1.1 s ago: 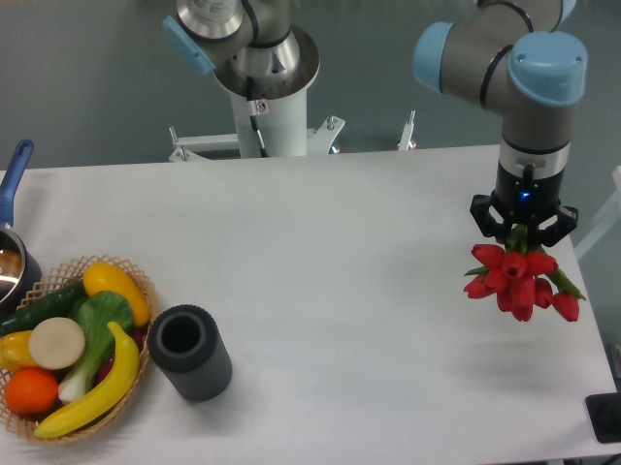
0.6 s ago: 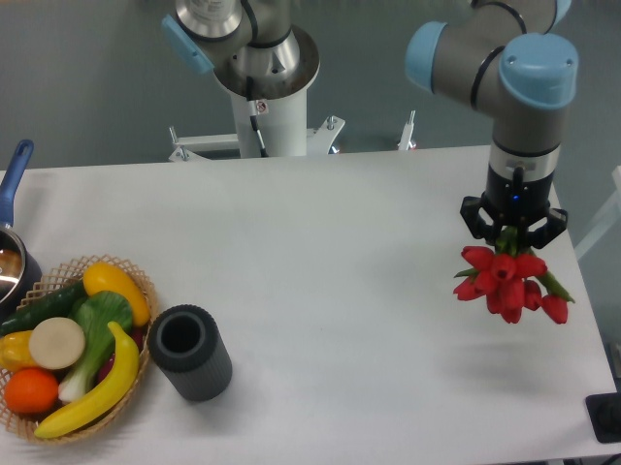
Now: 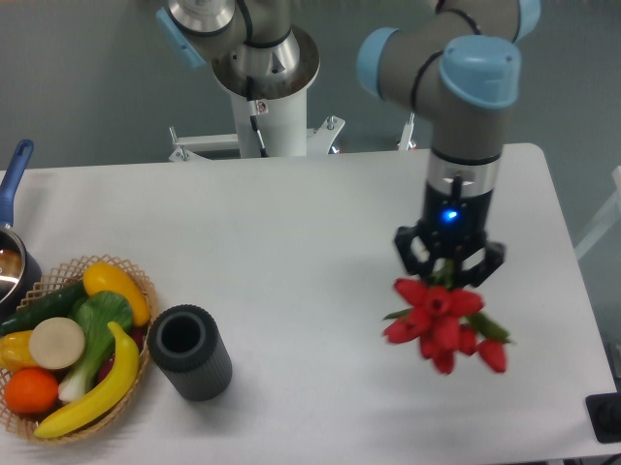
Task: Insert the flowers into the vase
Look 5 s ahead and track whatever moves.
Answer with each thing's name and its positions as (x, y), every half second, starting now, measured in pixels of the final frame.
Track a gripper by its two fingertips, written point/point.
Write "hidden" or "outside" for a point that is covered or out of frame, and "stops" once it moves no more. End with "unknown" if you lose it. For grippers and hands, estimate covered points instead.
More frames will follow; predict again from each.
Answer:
red tulip bouquet: (444, 319) (353, 313) (261, 307) (181, 302) (144, 301) (108, 299) (93, 302) (105, 309) (117, 315) (135, 310) (152, 304)
gripper: (445, 297)/(443, 297) (353, 345)/(353, 345) (247, 339)/(247, 339) (182, 295)/(177, 290) (122, 282)/(116, 273) (91, 301)/(86, 291) (103, 312)/(98, 300) (115, 317)/(109, 304) (133, 327)/(123, 305) (169, 338)/(147, 293) (208, 323)/(175, 270)

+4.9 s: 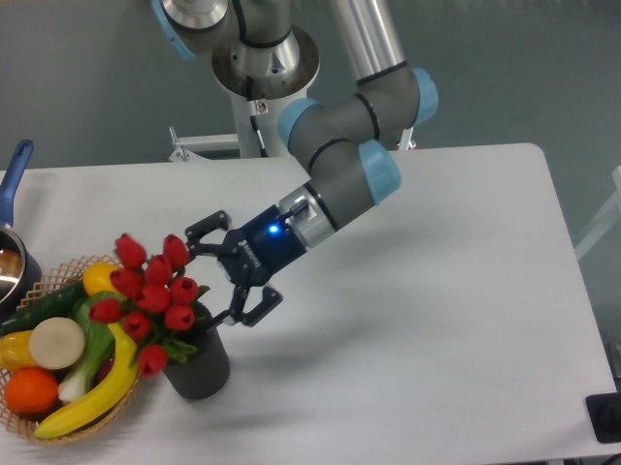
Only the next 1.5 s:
dark gray cylindrical vase: (190, 350) (193, 335) stops
gripper: (203, 326)/(170, 272) (270, 308)/(228, 261) (299, 299)/(251, 255) (462, 272)/(402, 251)

